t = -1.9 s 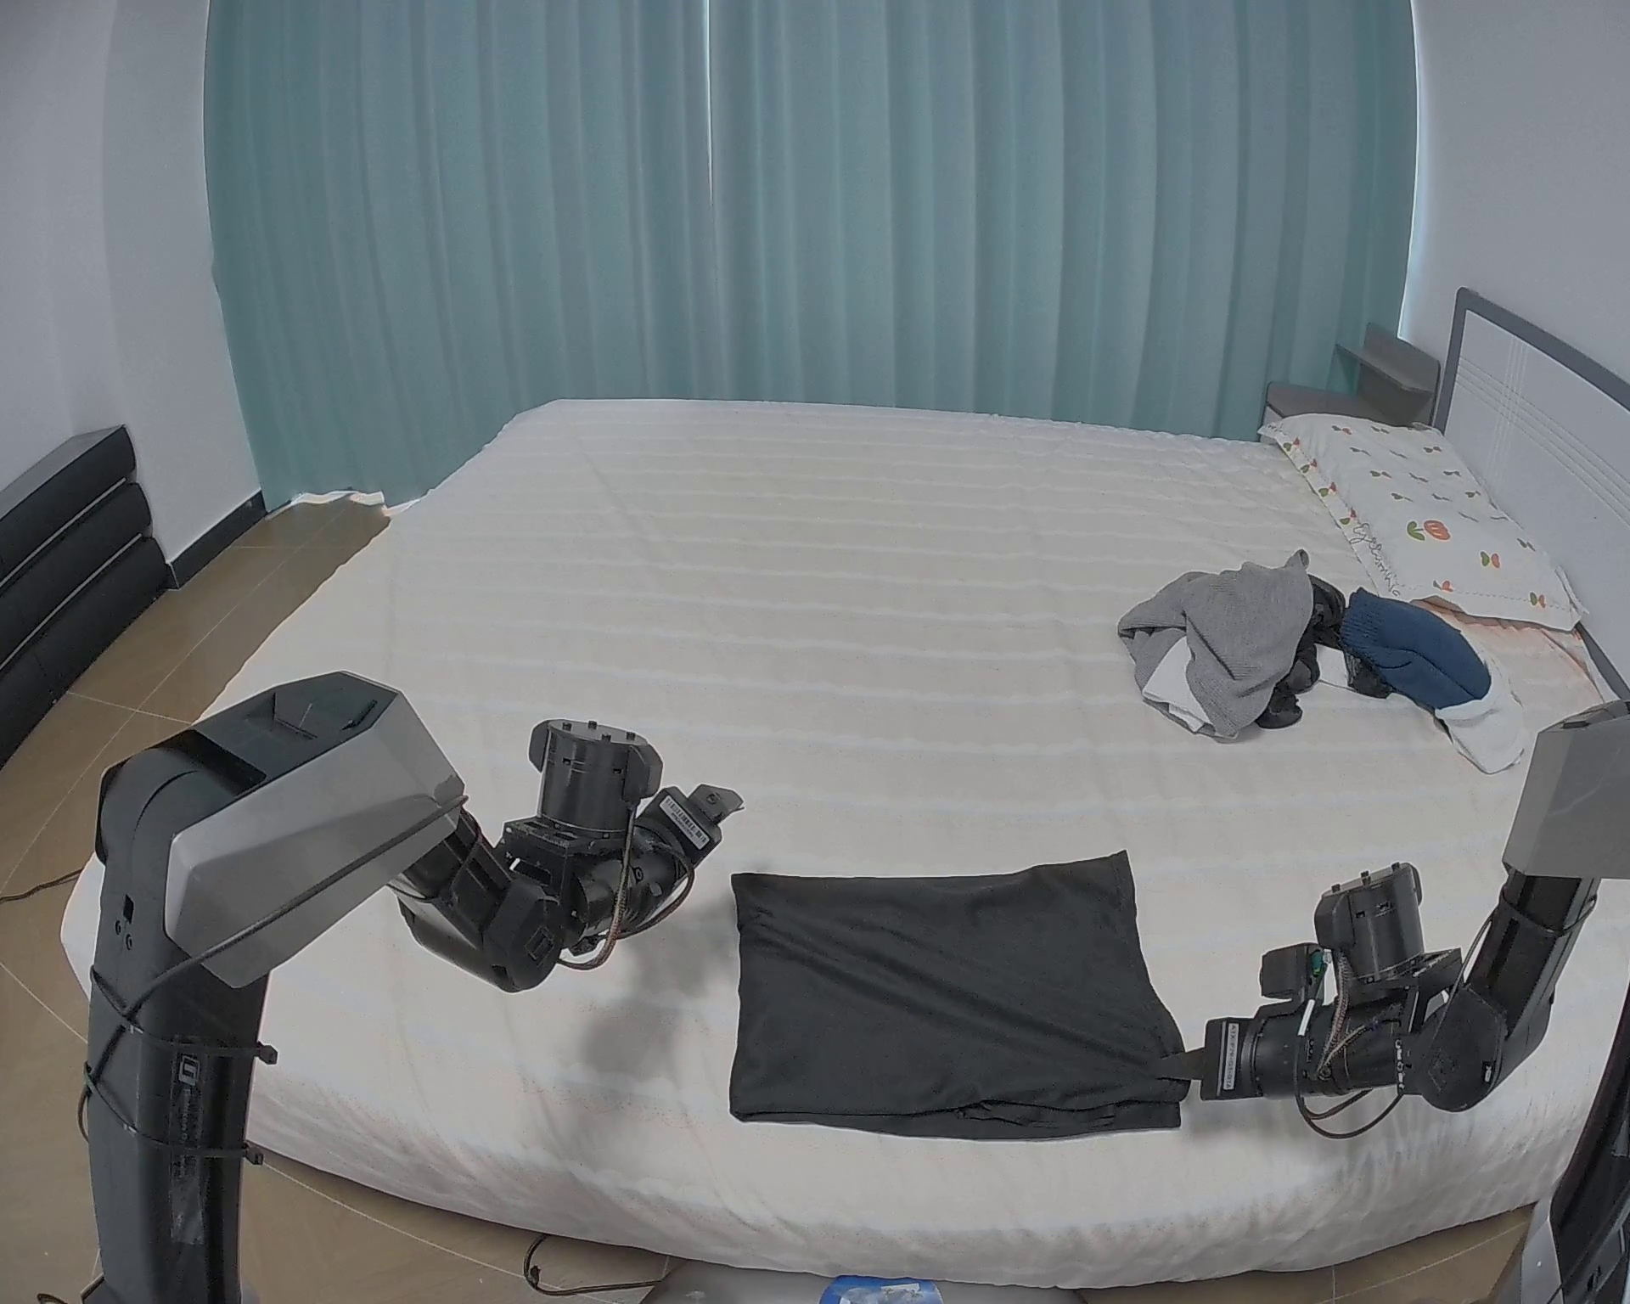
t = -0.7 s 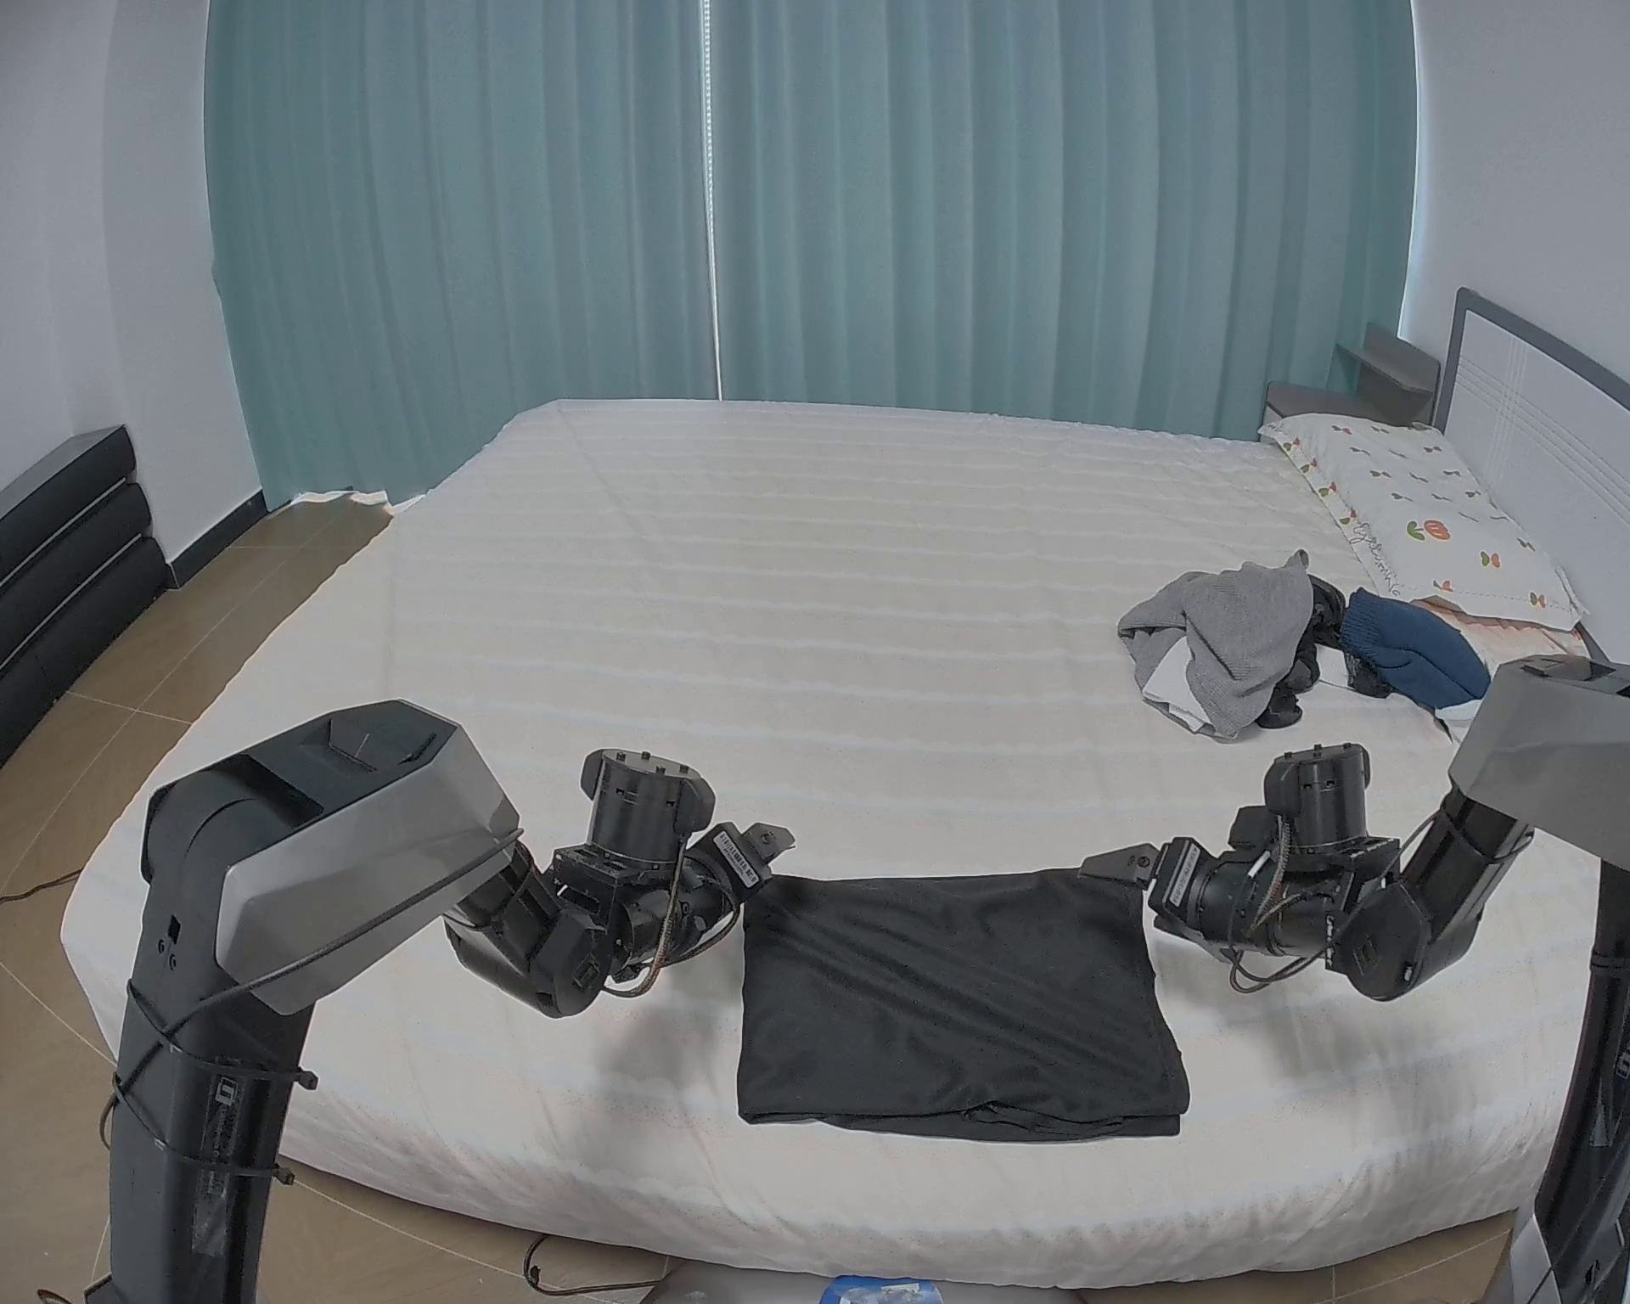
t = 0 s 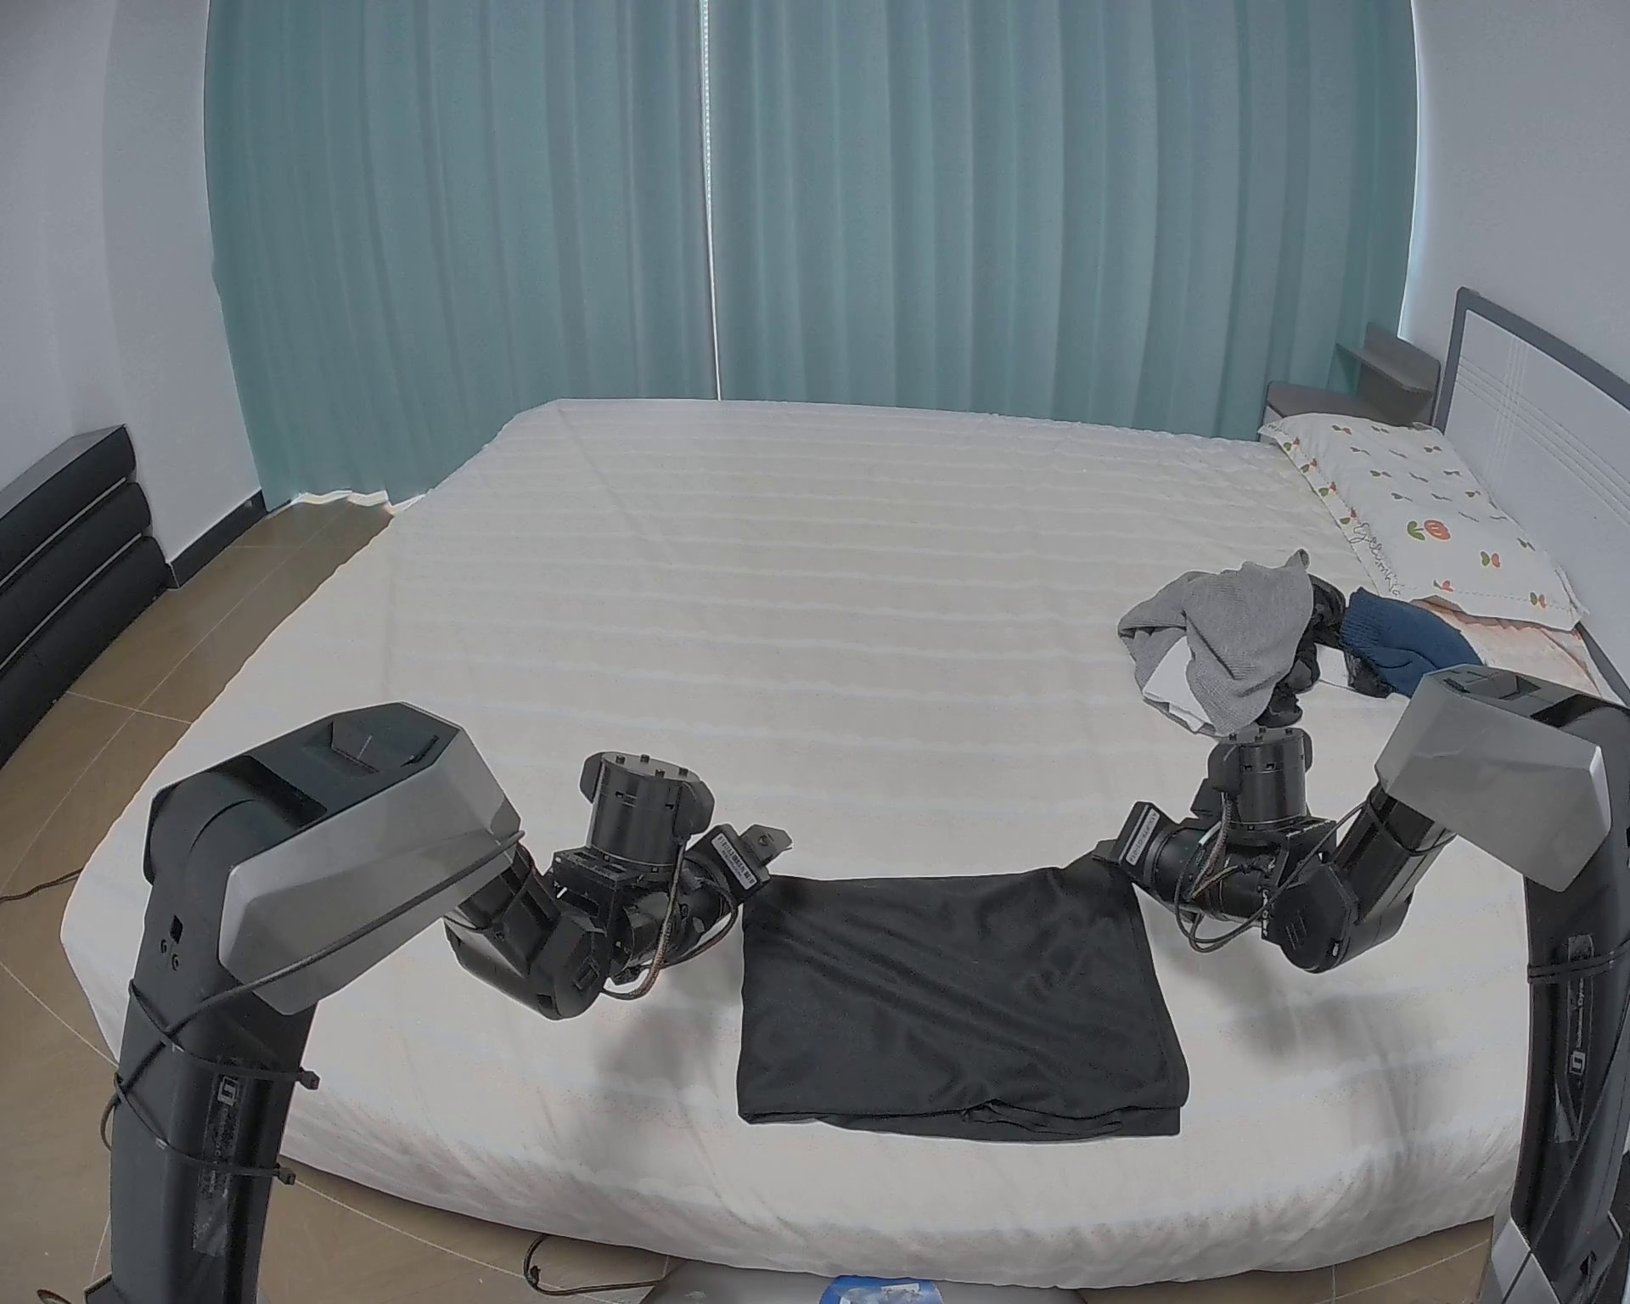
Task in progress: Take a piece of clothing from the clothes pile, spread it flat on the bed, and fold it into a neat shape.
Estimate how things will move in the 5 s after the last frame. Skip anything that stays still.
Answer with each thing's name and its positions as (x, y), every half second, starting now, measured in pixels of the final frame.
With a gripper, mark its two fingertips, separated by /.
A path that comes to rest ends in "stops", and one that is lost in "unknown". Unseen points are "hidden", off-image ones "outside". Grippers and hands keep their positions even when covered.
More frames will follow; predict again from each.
black folded garment: (955, 998) (958, 993) (962, 995) (962, 985) (960, 971) (957, 950) stops
robot's left gripper: (698, 908)/(782, 843) (698, 910)/(781, 844) (698, 911)/(781, 845) (697, 913)/(780, 847) (689, 928)/(774, 863) (686, 932)/(771, 866) (687, 930)/(771, 864) (685, 929)/(769, 863) (694, 955)/(784, 890) (733, 1010)/(825, 963) (761, 1017)/(768, 1015)
robot's right gripper: (1107, 835)/(1111, 838) (1133, 831)/(1137, 834) (1148, 838)/(1152, 841) (1135, 814)/(1190, 873) (1136, 926)/(1205, 976) (1116, 943)/(1188, 987) (1138, 985)/(1146, 989) (1179, 1000)/(1183, 1001) (1170, 1021)/(1192, 1025) (1137, 1001)/(1220, 1018) (1132, 994)/(1214, 1016)

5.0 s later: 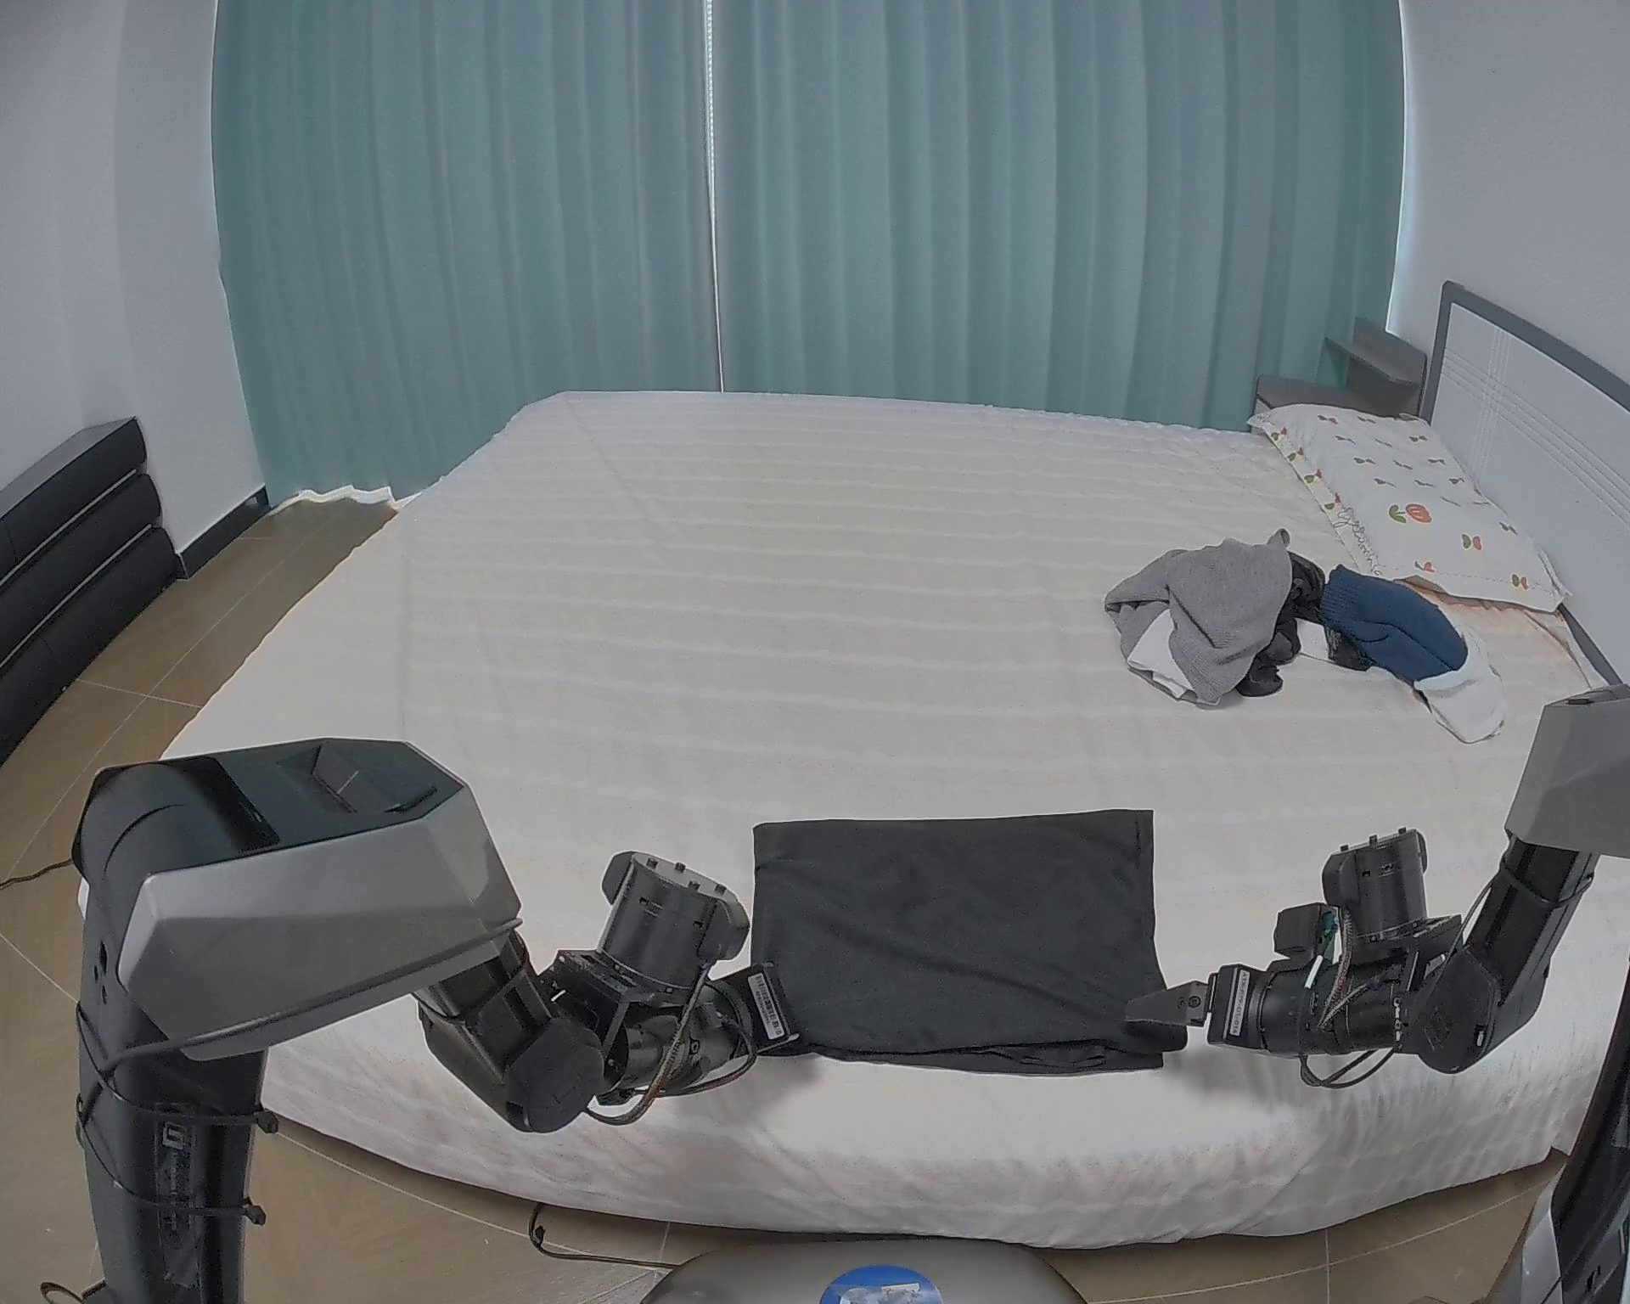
black folded garment: (958, 942) (945, 947) (948, 947) (950, 950) (951, 967) (952, 983) (953, 998) (954, 1010) (955, 1022) (953, 1014) (951, 996)
robot's left gripper: (761, 1017)/(768, 1015) (741, 1030)/(748, 1028) (740, 1022)/(747, 1021) (693, 1030)/(791, 1003) (678, 969)/(783, 913) (673, 942)/(772, 877) (692, 926)/(787, 862) (730, 924)/(782, 891) (742, 899)/(747, 896) (720, 922)/(767, 892) (688, 946)/(777, 882)
robot's right gripper: (1132, 994)/(1214, 1016) (1111, 992)/(1188, 1021) (1150, 1042)/(1154, 1043) (1127, 1030)/(1185, 1042) (1123, 921)/(1196, 970) (1120, 892)/(1189, 950) (1111, 856)/(1178, 920) (1134, 882)/(1137, 885) (1148, 871)/(1151, 875) (1137, 864)/(1156, 886) (1149, 822)/(1193, 906)

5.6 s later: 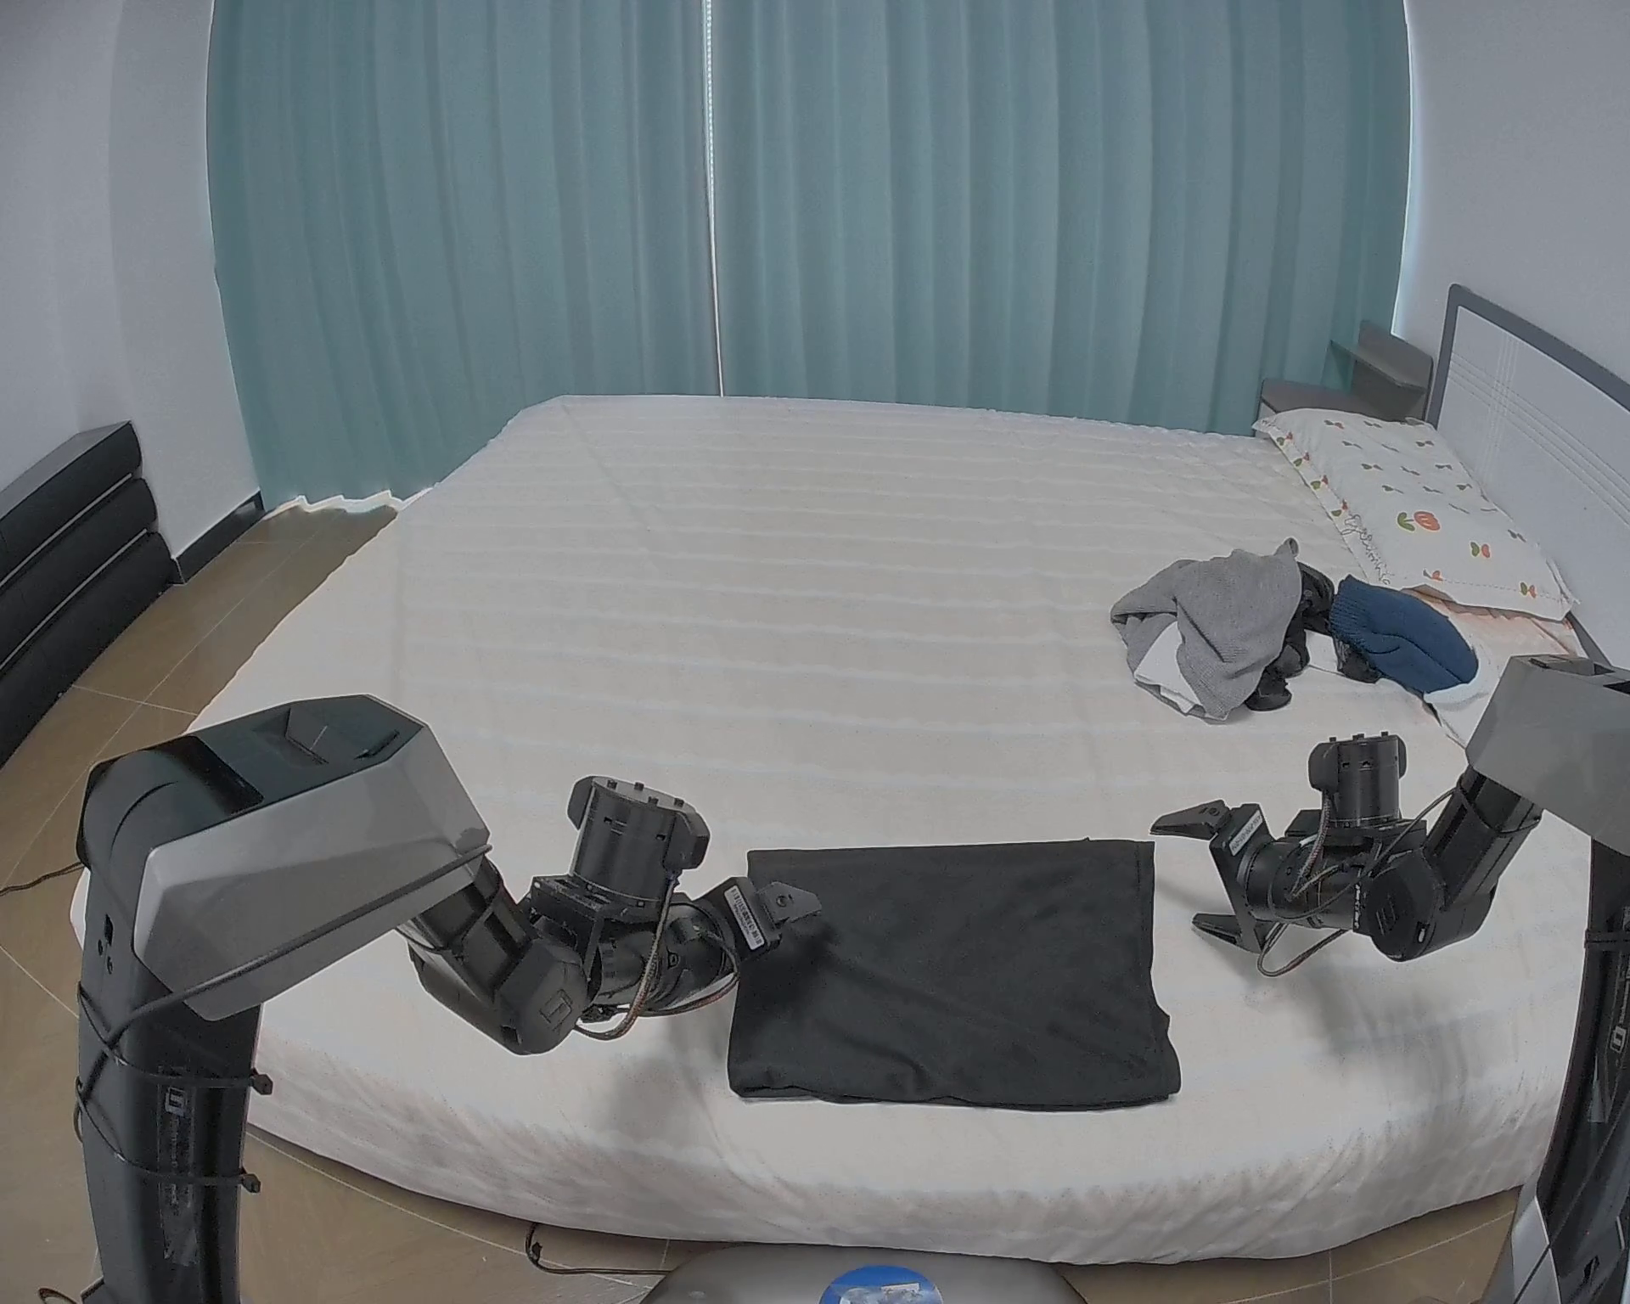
black folded garment: (948, 975) (948, 969) (945, 965) (940, 965) (940, 965) (939, 965) (925, 964) stops
robot's left gripper: (713, 956)/(809, 902) (737, 955)/(834, 909) (768, 940)/(774, 937) (762, 949)/(768, 946) (752, 937)/(758, 934) (737, 926)/(743, 923) (721, 929)/(727, 925) (713, 924)/(719, 921) (718, 918)/(724, 915) (718, 925)/(734, 915) (647, 933)/(737, 867)

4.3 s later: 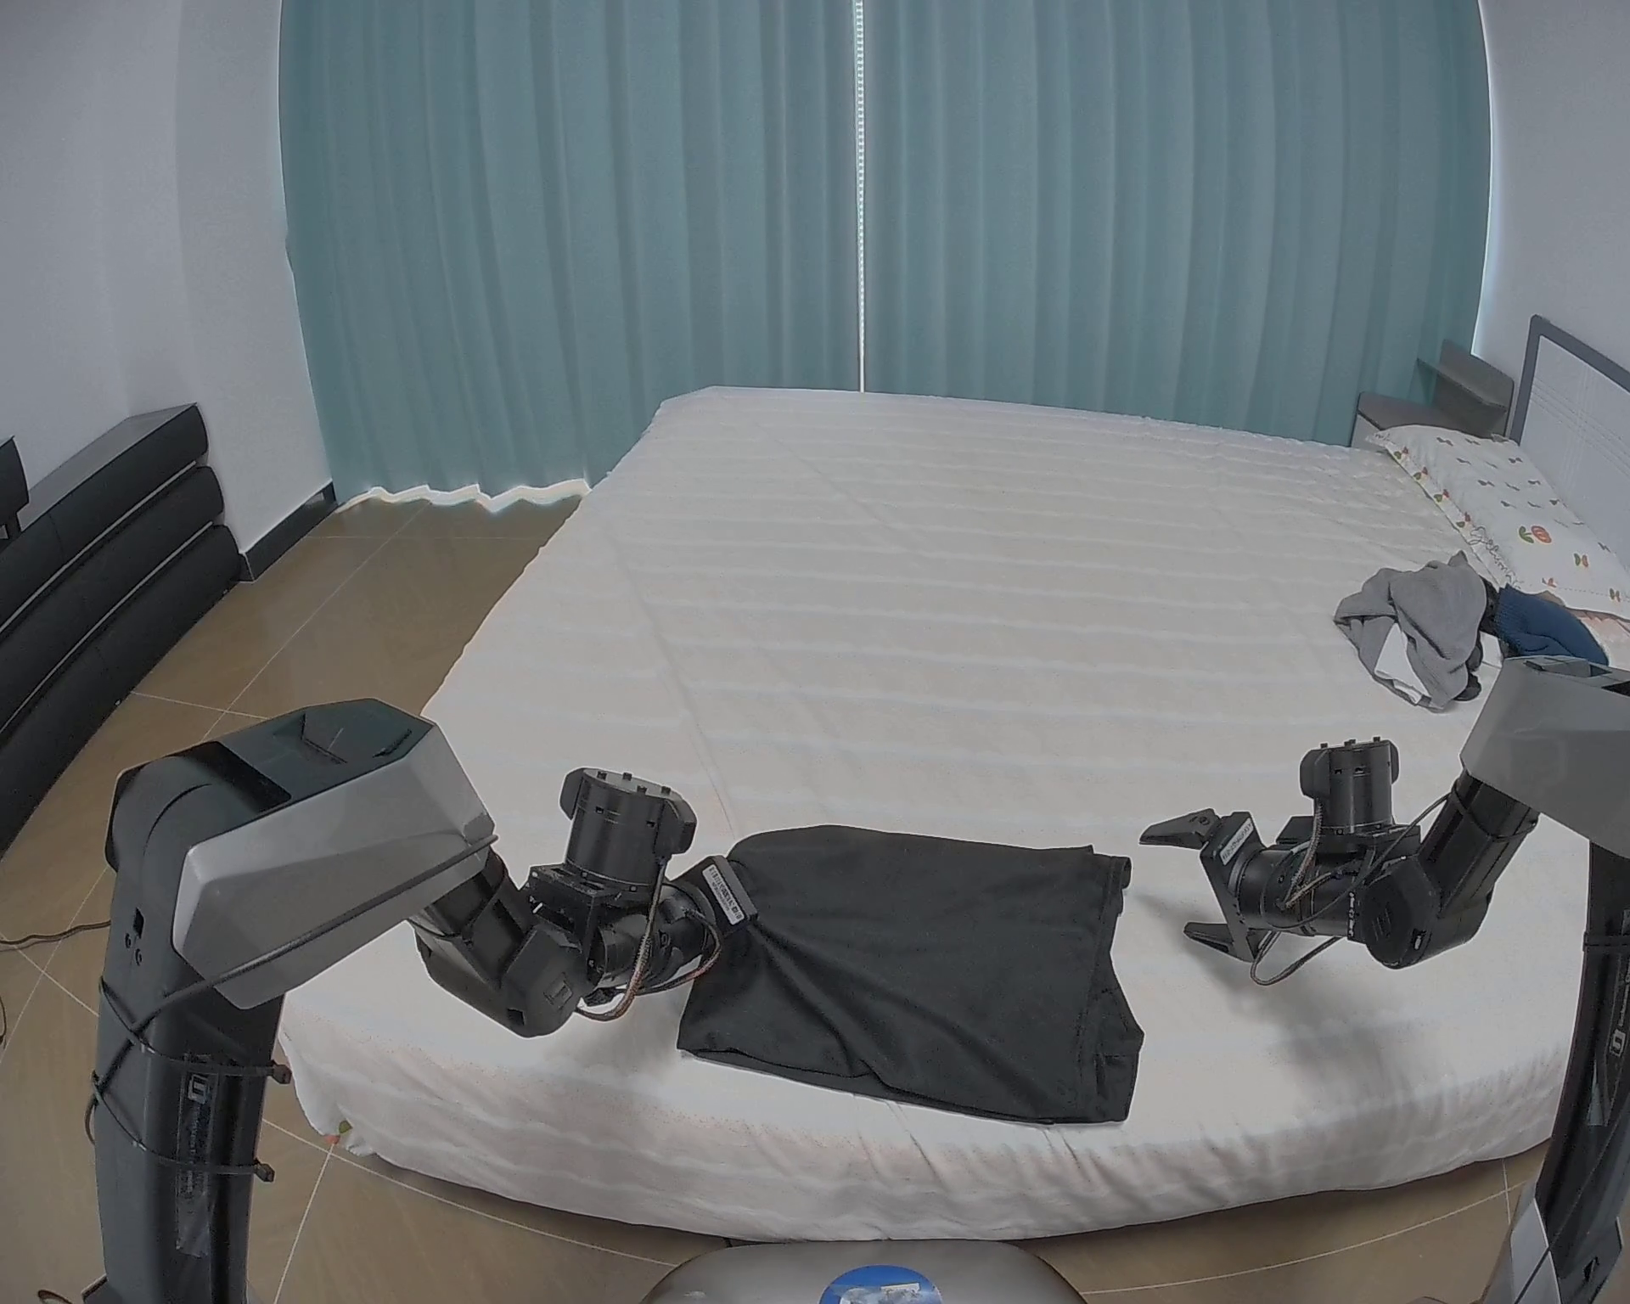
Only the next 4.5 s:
robot's left gripper: (726, 912)/(732, 908) (667, 947)/(758, 887) (579, 871)/(671, 794) (332, 770)/(437, 691) (103, 843)/(186, 785) outside/(45, 928) outside/(1, 986) outside/(10, 981) (36, 1061)/(117, 1071) (102, 1090)/(213, 1154)
robot's right gripper: (1148, 828)/(1189, 916) (1152, 824)/(1193, 913) (1203, 785)/(1248, 877) (1374, 769)/(1438, 819) (1477, 927)/(1549, 908) (1507, 1103)/(1586, 1026) (1531, 1129)/(1621, 1029) (1547, 1083)/outside (1535, 1092)/(1623, 1028) (1530, 1097)/(1616, 1038)

